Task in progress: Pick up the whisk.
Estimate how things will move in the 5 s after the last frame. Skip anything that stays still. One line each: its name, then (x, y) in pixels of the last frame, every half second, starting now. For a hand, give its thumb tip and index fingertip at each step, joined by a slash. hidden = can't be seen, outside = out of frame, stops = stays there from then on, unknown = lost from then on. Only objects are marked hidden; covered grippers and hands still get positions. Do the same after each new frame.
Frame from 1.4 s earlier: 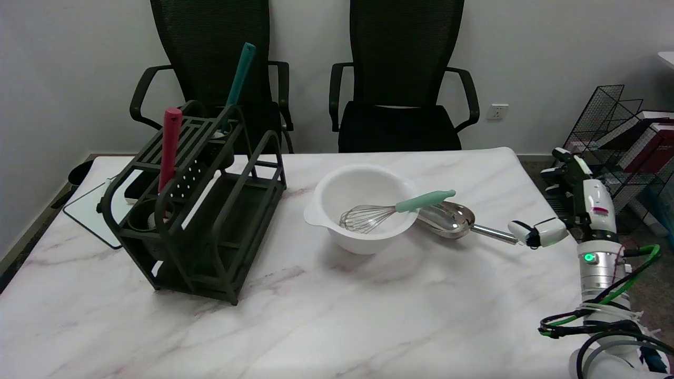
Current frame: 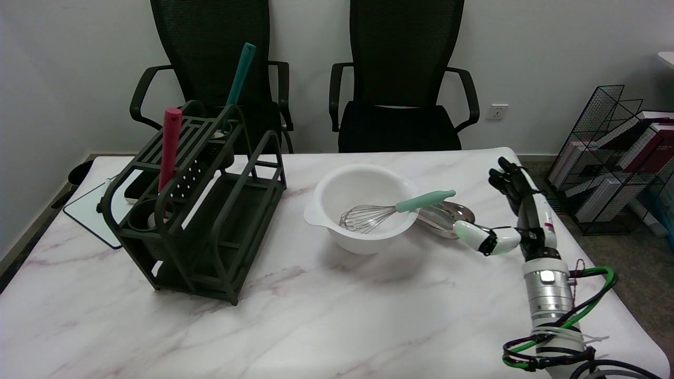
five-fingered robot hand: (456, 226)/(501, 160) (445, 217)/(486, 161) (434, 208)/(470, 163) (422, 199)/(455, 164) (412, 195)/(442, 164) (409, 187)/(437, 159) (411, 175)/(436, 155) (410, 164)/(424, 148) (409, 158)/(413, 149) (409, 153)/(407, 163) (414, 150)/(412, 176)

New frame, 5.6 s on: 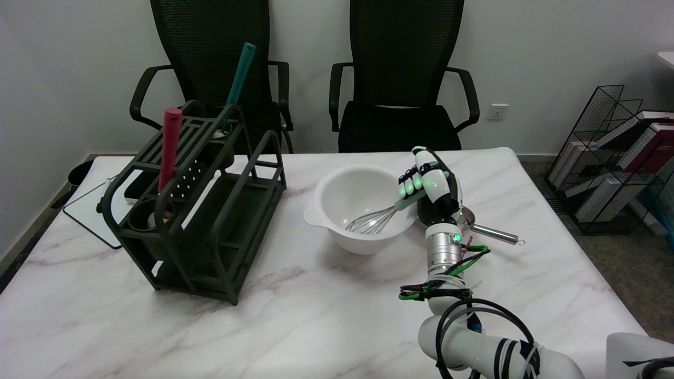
whisk with mint green handle: (398, 203) (401, 200) (401, 196) (400, 192) (402, 186) (404, 180) (405, 174) (433, 176) (457, 172) (475, 160) (492, 144)
five-fingered robot hand: (416, 149)/(418, 184) (416, 143)/(419, 181) (421, 133)/(424, 174) (428, 130)/(429, 167) (436, 121)/(435, 161) (445, 113)/(441, 154) (454, 105)/(448, 147) (497, 116)/(492, 153) (534, 118)/(528, 153) (558, 104)/(551, 140) (576, 83)/(569, 121)

